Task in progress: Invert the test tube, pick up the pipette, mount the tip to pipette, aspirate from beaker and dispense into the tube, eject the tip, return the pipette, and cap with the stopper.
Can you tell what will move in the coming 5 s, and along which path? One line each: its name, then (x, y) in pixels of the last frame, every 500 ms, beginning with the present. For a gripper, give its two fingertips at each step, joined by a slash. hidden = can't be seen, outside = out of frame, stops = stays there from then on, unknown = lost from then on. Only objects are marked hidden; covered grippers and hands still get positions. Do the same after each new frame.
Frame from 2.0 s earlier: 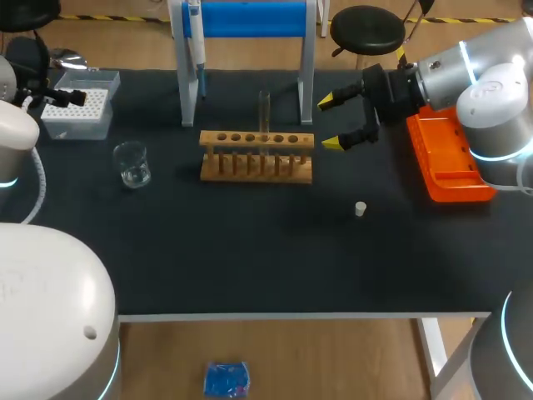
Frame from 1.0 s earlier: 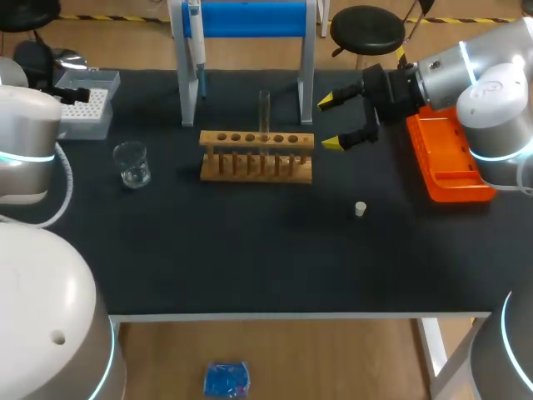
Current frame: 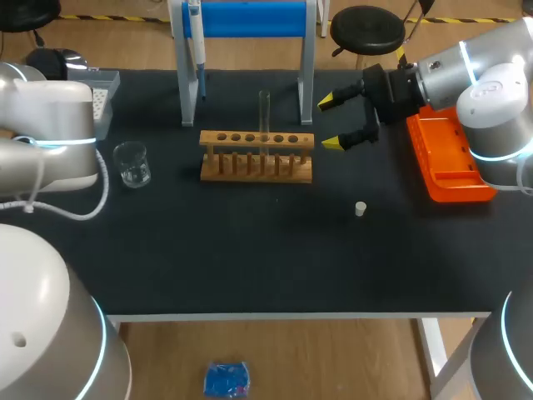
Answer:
robot's left gripper: (68, 92)/(89, 93) (72, 91)/(91, 93) (73, 90)/(89, 91) (73, 92)/(89, 92) (72, 91)/(88, 92) (74, 92)/(88, 92) (80, 93)/(83, 93) (80, 92)/(82, 92) (77, 84)/(80, 84) (74, 70)/(76, 70) (97, 56)/(99, 57)

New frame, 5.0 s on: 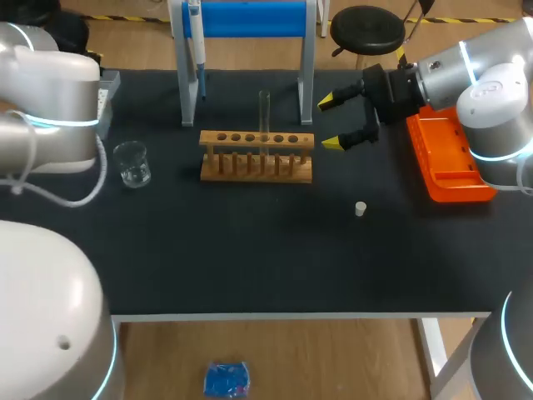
translucent blue pipette tip: hidden (92, 69) (120, 71) (164, 86) (180, 93) (197, 98) (228, 108) (251, 120) (260, 129) (262, 131) (263, 133)
robot's left gripper: (97, 56)/(99, 57) (91, 52)/(94, 54) (122, 51)/(124, 53) (163, 77)/(164, 80) (182, 79)/(183, 82) (189, 84)/(190, 87) (237, 92)/(238, 95) (257, 112)/(258, 114) (266, 120)/(267, 123) stops
robot's right gripper: (321, 144)/(317, 111) (321, 144)/(317, 111) (321, 144)/(317, 111) (321, 144)/(317, 111) (321, 144)/(317, 111) (321, 144)/(317, 111) (321, 144)/(317, 111) (321, 144)/(317, 111) (321, 144)/(317, 111) (334, 138)/(323, 103) (309, 158)/(295, 124)

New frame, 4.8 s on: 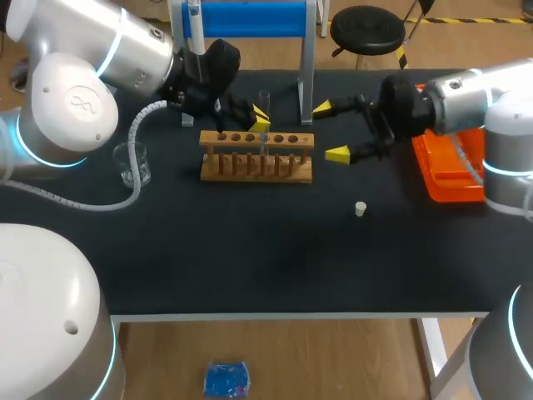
translucent blue pipette tip: (262, 132) (263, 135) (263, 135) (263, 135) (262, 135) (263, 136) (265, 138) (287, 135) (331, 133) (360, 139) (365, 141)
robot's left gripper: (268, 122)/(268, 125) (268, 125)/(268, 128) (267, 125)/(268, 128) (267, 125)/(268, 128) (267, 125)/(268, 128) (268, 126)/(268, 128) (265, 121)/(269, 133) (263, 111)/(271, 144) stops
robot's right gripper: (322, 154)/(309, 119) (293, 158)/(280, 124) (273, 158)/(262, 125) (260, 164)/(253, 132) (253, 153)/(251, 141) (254, 148)/(252, 140) (253, 144)/(253, 142) (269, 139)/(269, 137) (321, 135)/(321, 132) (353, 142)/(352, 140) (355, 143)/(354, 141)

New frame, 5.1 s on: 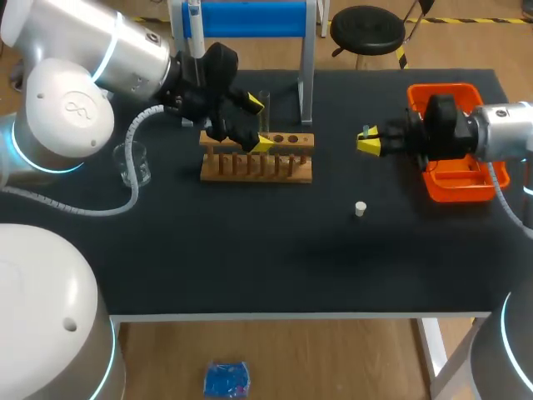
robot's left gripper: (263, 111)/(271, 144) (210, 83)/(227, 110) (155, 48)/(179, 66) (160, 49)/(185, 68) (162, 30)/(194, 46) (179, 27)/(215, 37) (174, 26)/(212, 32) (178, 24)/(216, 28) (182, 22)/(221, 25) stops

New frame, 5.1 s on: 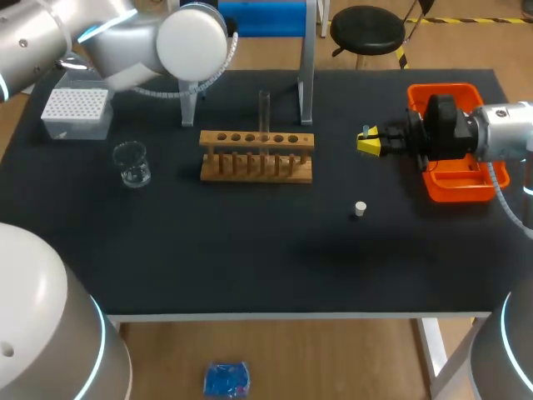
white and blue pipette: (198, 45) (198, 45) (198, 45) (198, 45) hidden hidden hidden (194, 24) (182, 25) (180, 26) (205, 35)
robot's left gripper: (184, 20)/(222, 20) (184, 21)/(223, 21) (185, 21)/(220, 21) (190, 22)/(213, 22) (196, 22)/(207, 22) (195, 10)/(206, 10) outside outside outside/(190, 2) outside/(188, 3) (215, 8)/(218, 16)

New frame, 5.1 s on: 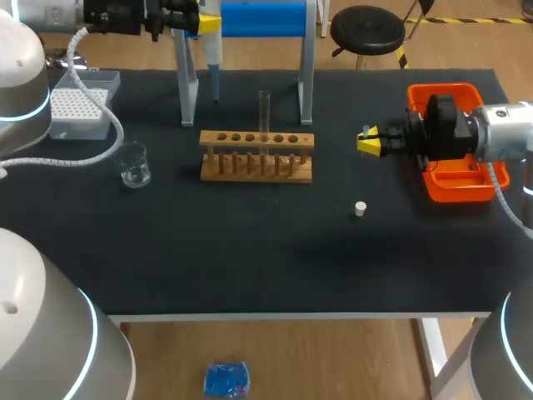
translucent blue pipette tip: (366, 141) (366, 141) (366, 141) (366, 141) (360, 140) (328, 134) (293, 136) (278, 134) (274, 135) stops
white and blue pipette: (212, 38) (231, 45) (251, 53) (268, 57) stops
robot's left gripper: (218, 12)/(220, 20) (259, 26)/(261, 36) (271, 33)/(271, 41) (278, 30)/(276, 38) stops
robot's right gripper: (355, 143)/(354, 141) (355, 143)/(354, 141) (355, 143)/(354, 141) (355, 143)/(354, 141) (354, 140)/(354, 138) (319, 135)/(318, 132) (283, 137)/(283, 134) (270, 134)/(270, 131) (268, 136)/(268, 133) stops

